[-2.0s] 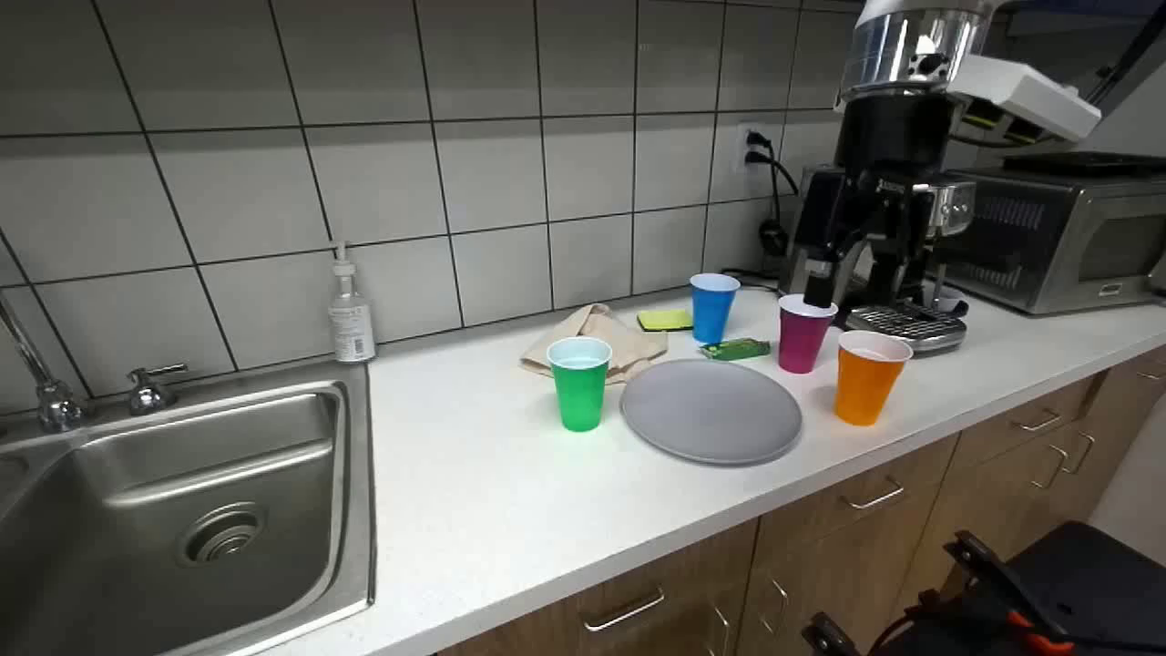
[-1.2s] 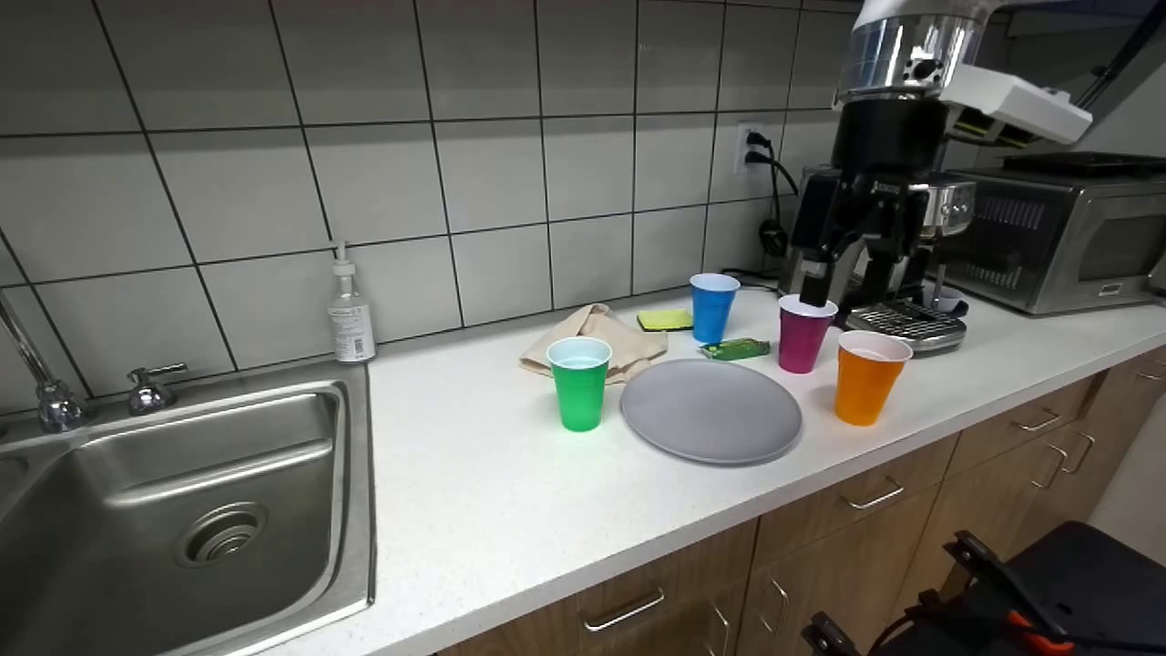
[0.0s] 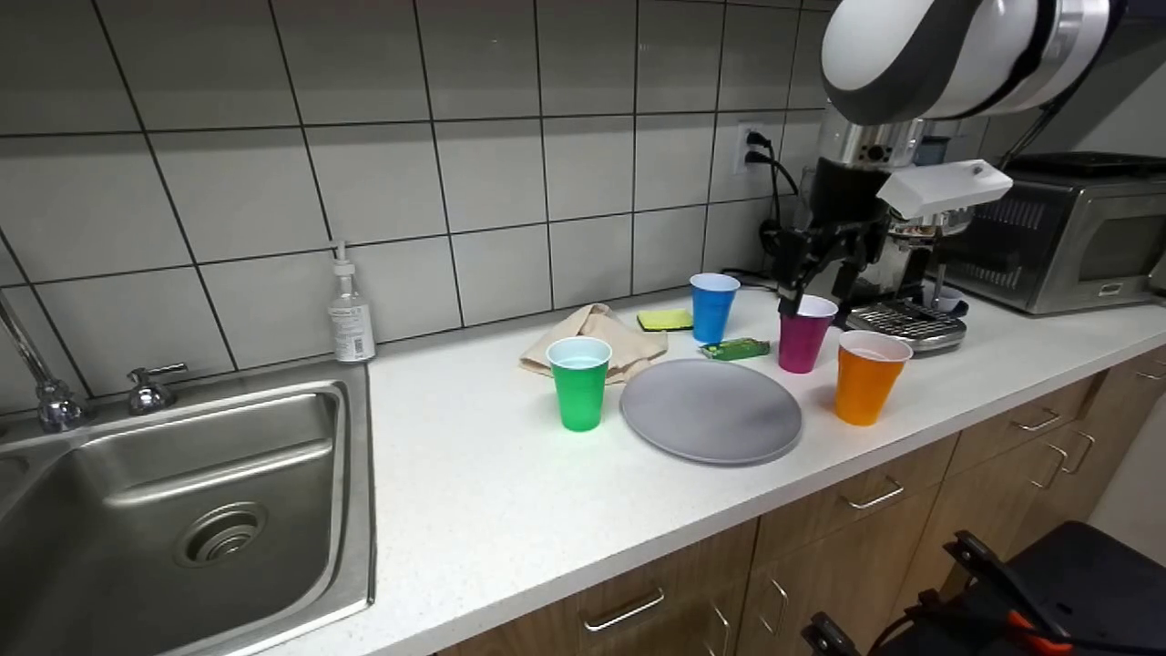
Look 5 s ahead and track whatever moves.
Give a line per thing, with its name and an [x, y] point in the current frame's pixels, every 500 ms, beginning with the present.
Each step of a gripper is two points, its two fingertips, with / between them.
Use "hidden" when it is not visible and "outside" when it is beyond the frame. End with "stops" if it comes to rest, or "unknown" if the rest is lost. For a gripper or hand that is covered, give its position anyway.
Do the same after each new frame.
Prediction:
gripper: [837, 297]/[791, 316] [827, 293]/[781, 312] [811, 284]/[762, 300] [793, 280]/[743, 294] [774, 277]/[725, 290] [756, 275]/[709, 288] [745, 278]/[700, 290] [734, 282]/[688, 293] [724, 286]/[680, 296] [716, 293]/[674, 302] [703, 302]/[686, 305]

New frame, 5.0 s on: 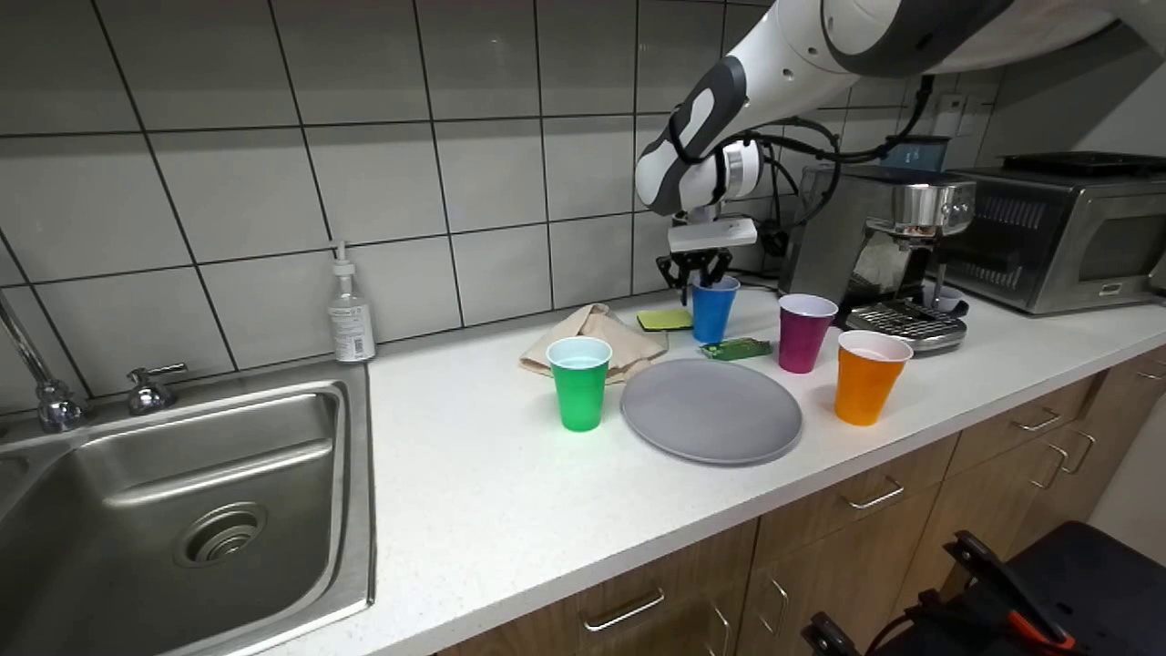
blue plastic cup: [712, 308] [712, 304] [707, 296] [703, 292] [709, 296] [716, 300] [732, 297] [756, 285] [796, 281] [842, 283] [883, 285]
gripper: [703, 302]/[686, 305] [696, 297]/[695, 298] [689, 285]/[688, 285] [683, 283]/[682, 283] [691, 287]/[690, 287] [696, 289]/[695, 289] [711, 285]/[710, 285] [733, 272]/[732, 272] [773, 268]/[772, 269] [819, 270]/[818, 270] [857, 274]/[856, 275]

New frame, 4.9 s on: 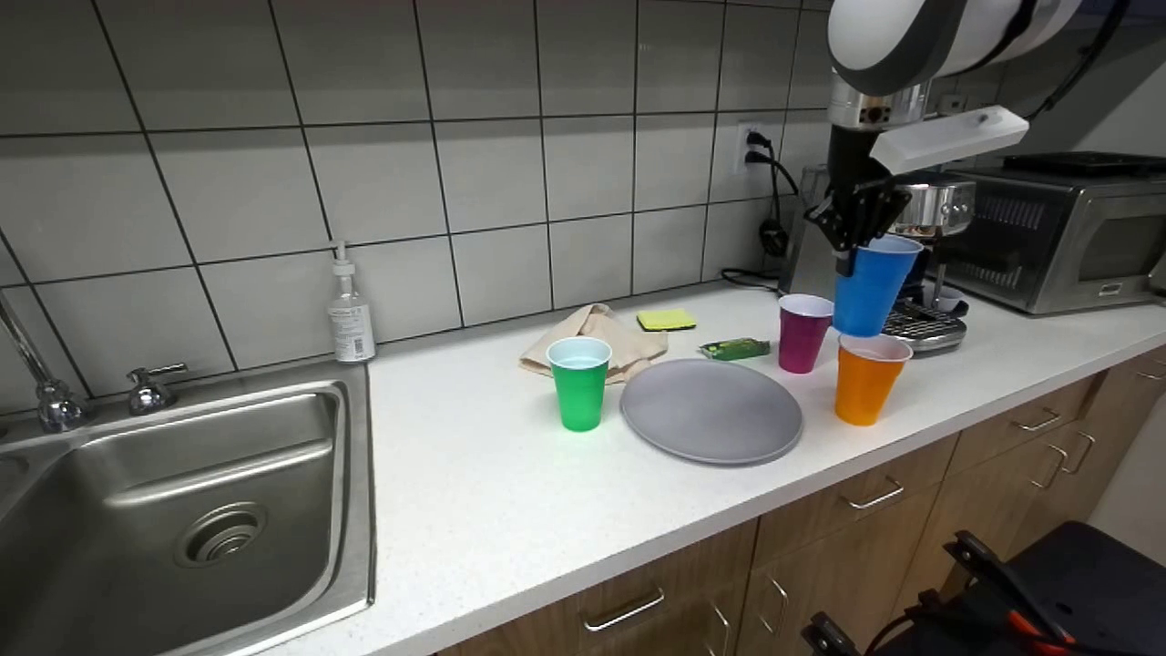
blue plastic cup: [874, 284] [902, 290] [912, 298] [908, 303] [902, 308] [893, 316] [879, 330] [873, 340] [876, 343] [880, 347] [876, 357]
gripper: [848, 273]/[847, 273] [877, 277]/[876, 277] [883, 288]/[881, 288] [880, 296]/[878, 296] [875, 296]/[874, 296] [866, 304]/[864, 304] [852, 318]/[850, 319] [843, 331]/[842, 332] [848, 334]/[847, 335] [855, 334]/[851, 335] [872, 326]/[834, 336]

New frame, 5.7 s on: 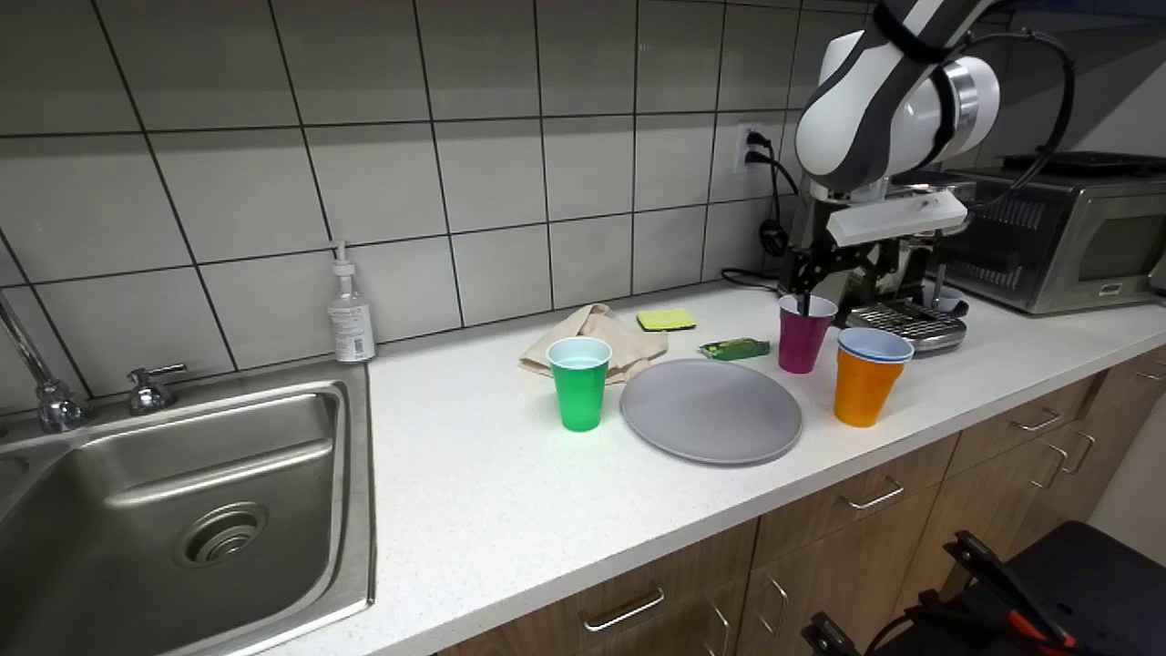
purple plastic cup: [803, 332] [803, 332] [803, 332] [803, 332] [804, 331] [805, 330] [797, 305] [793, 276] [798, 259] [812, 261] [829, 270]
gripper: [864, 301]/[807, 315] [839, 299]/[785, 311] [816, 304]/[764, 315] [808, 319]/[763, 328] [794, 327]/[778, 330] [788, 324]/[785, 324] [777, 299]/[775, 300] [773, 268]/[770, 268] [776, 246]/[774, 247] [788, 245]/[786, 246] [806, 258]/[804, 258]

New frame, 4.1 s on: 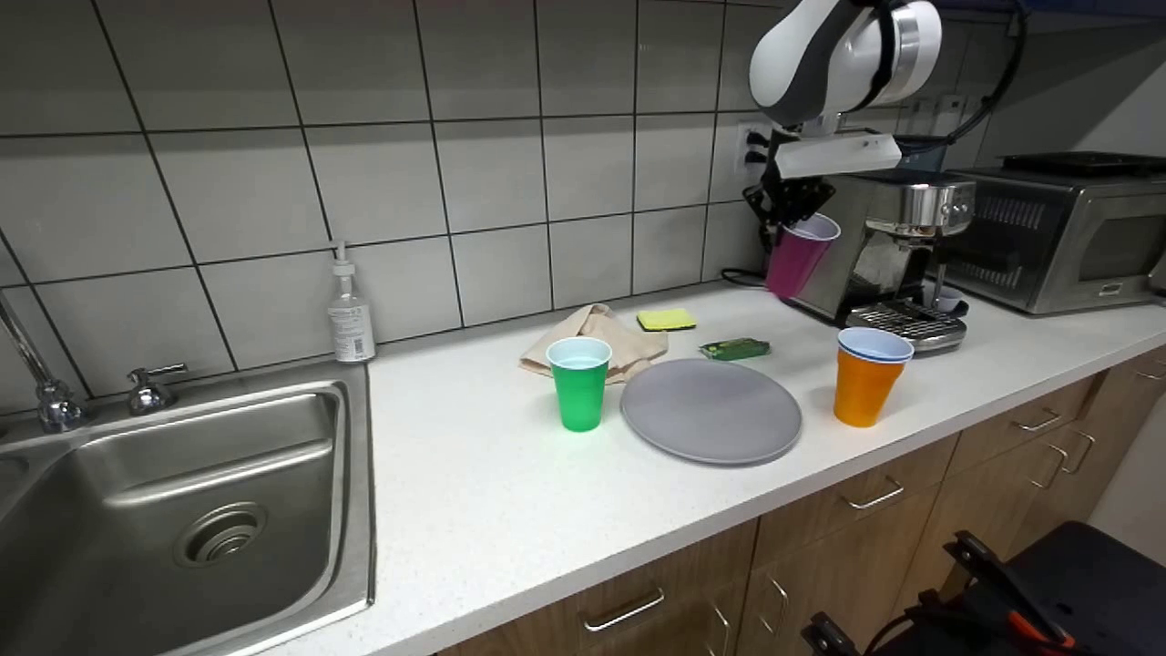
purple plastic cup: [800, 255] [817, 264] [834, 272] [852, 279] [865, 283] [879, 293] [889, 300] [895, 305] [884, 336] [873, 366] [873, 366]
gripper: [779, 244]/[777, 244] [792, 248]/[790, 248] [812, 262]/[809, 262] [828, 269]/[826, 269] [841, 269]/[839, 270] [856, 280]/[854, 281] [868, 289]/[866, 290] [869, 292]/[867, 292] [876, 293]/[863, 296] [894, 284]/[845, 295] [875, 278]/[814, 291]

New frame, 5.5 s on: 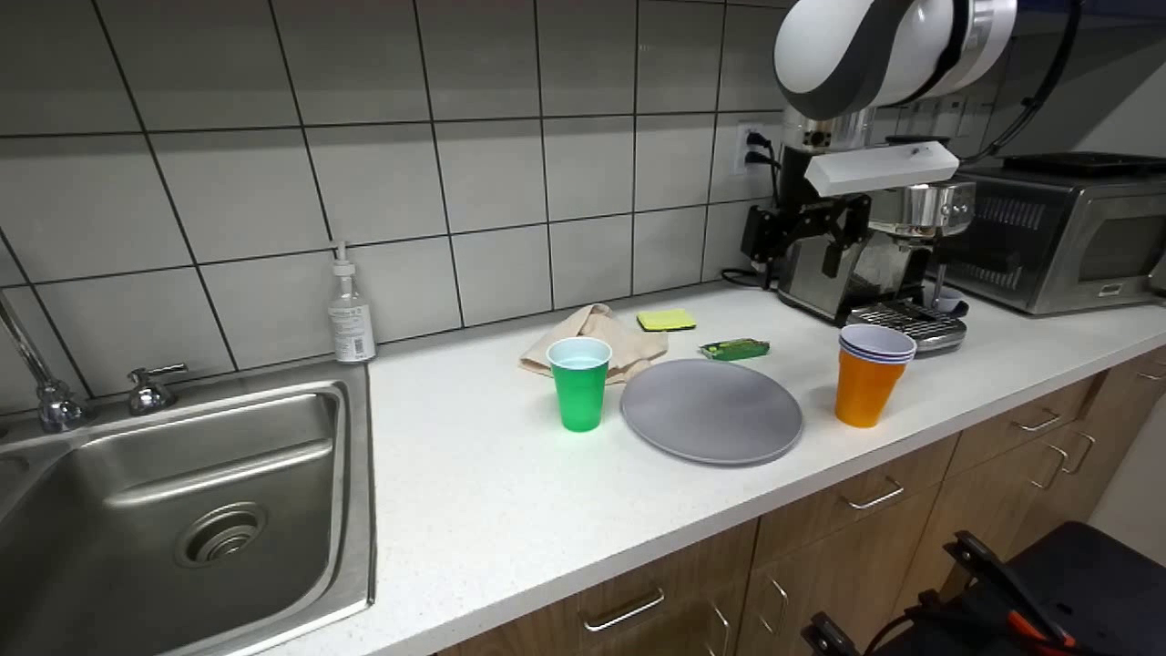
gripper: [825, 274]/[767, 287] [776, 270]/[719, 284] [732, 275]/[675, 290] [699, 285]/[642, 300] [674, 292]/[618, 308] [657, 302]/[602, 320] [651, 318]/[597, 337] [644, 329]/[592, 348] [638, 337]/[587, 356] [631, 349]/[586, 364] [615, 359]/[599, 364]

